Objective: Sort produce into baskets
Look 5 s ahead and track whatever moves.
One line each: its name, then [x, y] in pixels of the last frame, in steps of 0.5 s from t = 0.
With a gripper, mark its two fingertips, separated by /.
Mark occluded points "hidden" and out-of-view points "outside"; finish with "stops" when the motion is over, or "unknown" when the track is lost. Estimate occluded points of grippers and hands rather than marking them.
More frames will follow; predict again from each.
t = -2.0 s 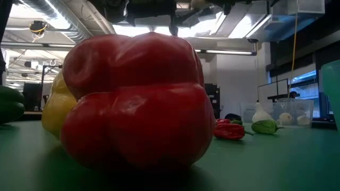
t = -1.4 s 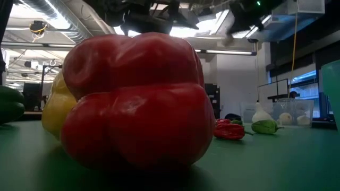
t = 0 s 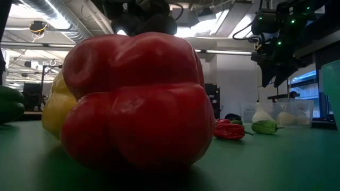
left gripper: [138, 69]/[183, 56] [140, 92]/[179, 84] [143, 107]/[174, 103] [147, 119]/[167, 117] [150, 96]/[167, 94] [143, 74]/[175, 69] [144, 107]/[175, 104] [146, 123]/[173, 121] [153, 126]/[165, 125] [154, 95]/[166, 94] [159, 38]/[167, 34]

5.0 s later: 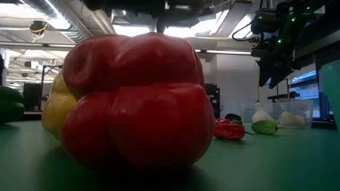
wrinkled red chili pepper: [229, 132] [229, 132] [229, 132] [229, 132] [229, 132] [229, 132] [229, 132] [229, 132] [229, 132] [229, 132] [237, 91]
left gripper: [159, 38]/[167, 34] outside outside outside outside outside [254, 62]/[273, 47] [231, 106]/[240, 92] [236, 139]/[240, 123] [236, 140]/[238, 131] [240, 99]/[244, 90]

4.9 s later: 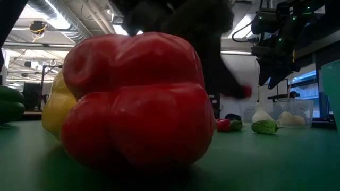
left gripper: [240, 99]/[244, 90] outside outside outside outside [226, 38]/[233, 25] [215, 81]/[221, 72] [195, 117]/[205, 111] [174, 126]/[189, 122] [166, 129]/[182, 126] [169, 129]/[180, 126]

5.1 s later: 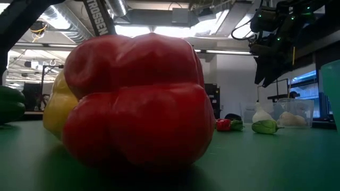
left gripper: [170, 129]/[180, 126] [189, 101]/[198, 97] [206, 38]/[215, 32] outside outside outside outside outside outside [232, 66]/[249, 63] [207, 90]/[228, 86]

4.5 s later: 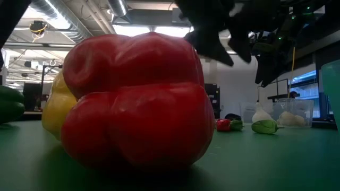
left gripper: [232, 66]/[249, 63] [207, 90]/[228, 86] [183, 115]/[206, 109] [178, 119]/[202, 114] [180, 127]/[201, 123] [186, 125]/[197, 122] [189, 98]/[199, 95] outside outside outside outside

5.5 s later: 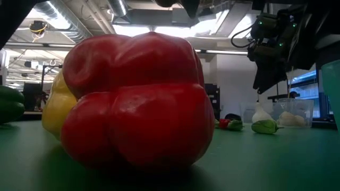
left gripper: outside outside outside [216, 48]/[234, 44] [184, 50]/[208, 42] [164, 67]/[193, 59] [185, 86]/[211, 78] [193, 106]/[213, 100] [200, 124]/[216, 119] [213, 127]/[225, 123] [218, 129]/[225, 125]
right gripper: [254, 89]/[259, 94] [254, 89]/[259, 94] [254, 89]/[259, 94] [254, 89]/[258, 94] [249, 86]/[254, 92] [246, 85]/[252, 90] stops

